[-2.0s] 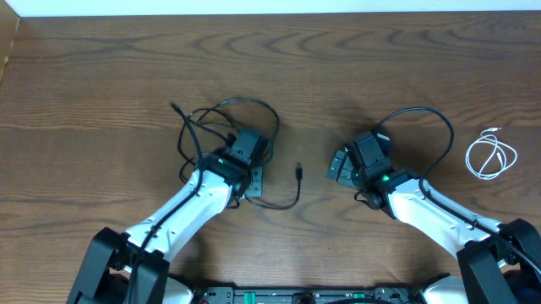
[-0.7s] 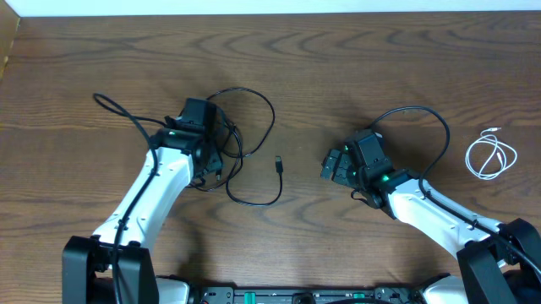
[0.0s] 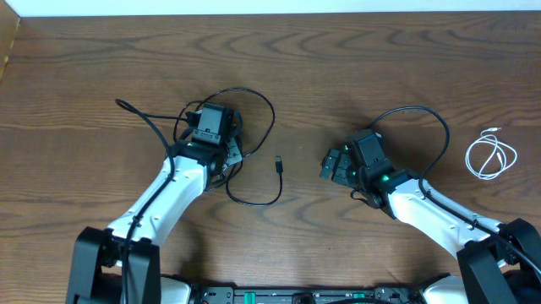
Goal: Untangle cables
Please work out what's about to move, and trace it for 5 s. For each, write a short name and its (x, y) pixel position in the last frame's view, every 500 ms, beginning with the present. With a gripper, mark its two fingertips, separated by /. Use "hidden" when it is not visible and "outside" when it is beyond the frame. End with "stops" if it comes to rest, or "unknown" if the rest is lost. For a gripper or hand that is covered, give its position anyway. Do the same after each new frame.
black cable with dark plug: (211, 149) (215, 153) (220, 158) (222, 159) (226, 159) (233, 162) (237, 166) (241, 171) (244, 176) stops
black cable with silver plug: (244, 148) (249, 154) (254, 160) (257, 161) (261, 163) (269, 168) (273, 176) (276, 186) (279, 195) stops
robot's left gripper: (221, 152)/(223, 151) (229, 156)/(232, 155) (236, 178)/(240, 177) (237, 169)/(244, 166) (235, 155)/(242, 152) (252, 176)/(259, 174) (259, 209)/(261, 209) (244, 190)/(261, 187) (250, 182)/(271, 175) (205, 193)/(231, 181) (187, 200)/(222, 181)
robot's right gripper: (325, 161)/(359, 173) (325, 161)/(359, 174) (325, 161)/(359, 174) (325, 161)/(359, 174) (325, 160)/(359, 173) (325, 161)/(359, 173) (325, 161)/(359, 173) (325, 161)/(359, 173) (325, 161)/(359, 173) (298, 161)/(328, 158) (283, 177)/(302, 165)

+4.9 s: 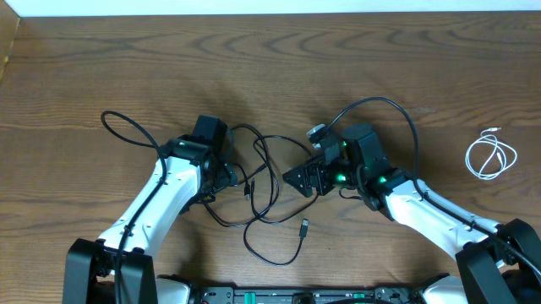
robot's right gripper: (284, 176)/(304, 165) (281, 179)/(292, 171) (262, 195)/(278, 179) (257, 189)/(267, 178) (259, 190)/(262, 187) (260, 190)/(260, 190) (263, 192)/(263, 192) (265, 191)/(265, 191) stops

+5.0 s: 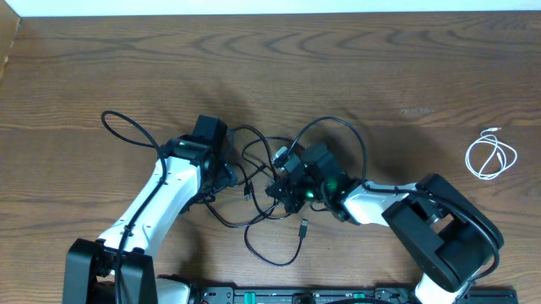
black cable with dark plug: (244, 177) (248, 177) (254, 177) (264, 174) (270, 165) (274, 161) (275, 166) (277, 172) stops
black cable with silver plug: (276, 198) (279, 183) (283, 174) (296, 159) (312, 133) (319, 101) (327, 116) (336, 134) (355, 139) (369, 145) (383, 149)
robot's right gripper: (267, 190)/(267, 190) (278, 165)/(278, 165) (284, 163)/(284, 163) (317, 145)/(317, 145) (331, 130)/(331, 130) (341, 94)/(341, 94) (328, 86)/(328, 86) (344, 101)/(344, 101) (385, 111)/(385, 111) (372, 110)/(413, 107) (365, 131)/(404, 136)

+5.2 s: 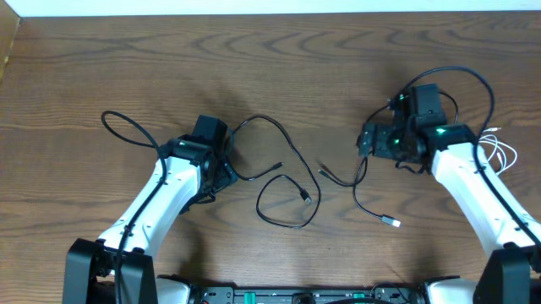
black cable with silver plug: (390, 149) (392, 149) (392, 149) (380, 147) (379, 146) (389, 146) (448, 144) (456, 133) (460, 131) stops
robot's right gripper: (357, 143)/(396, 150) (336, 165)/(373, 172) (336, 170)/(366, 180) (347, 174)/(347, 174) (348, 174)/(348, 174) (361, 176)/(361, 176) (429, 166)/(429, 166) (471, 160)/(471, 160) (465, 160)/(479, 164) (428, 151)/(453, 156) (403, 153)/(428, 158)

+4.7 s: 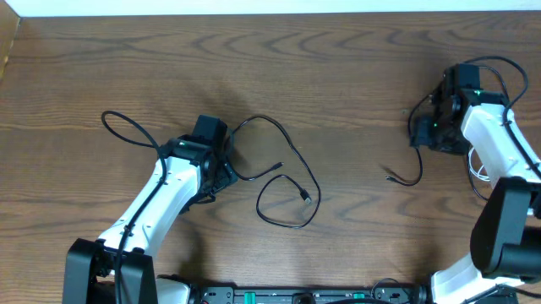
black cable with silver plug: (460, 131) (460, 131) (465, 130) (469, 132) (473, 133) stops
robot's right gripper: (412, 142)/(439, 147) (406, 165)/(431, 170) (429, 157)/(470, 166) (461, 165)/(501, 183) (391, 157)/(431, 160) (367, 160)/(405, 158) (367, 160)/(405, 158) (367, 160)/(405, 158) (367, 160)/(405, 158) (367, 160)/(405, 158) (349, 150)/(383, 153)

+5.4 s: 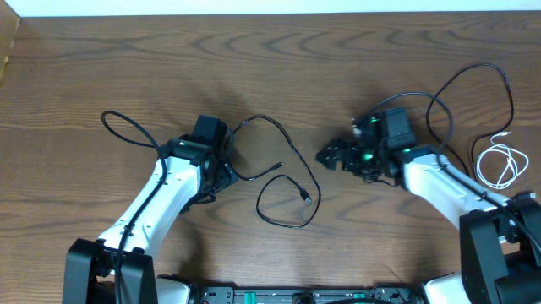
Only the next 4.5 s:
robot's left gripper: (187, 200)/(222, 181) (187, 200)/(222, 181) (187, 200)/(222, 181) (187, 200)/(222, 181) (187, 200)/(222, 181) (187, 201)/(222, 182) (186, 216)/(221, 197) (202, 201)/(234, 189) (247, 168)/(270, 167) (250, 156)/(269, 164)
robot's right gripper: (316, 157)/(345, 166) (272, 166)/(302, 169) (264, 173)/(298, 174) (267, 174)/(302, 174) (267, 173)/(302, 173) (266, 172)/(300, 171) (282, 170)/(282, 170) (281, 169)/(288, 168) (321, 157)/(350, 164) (336, 154)/(370, 167)

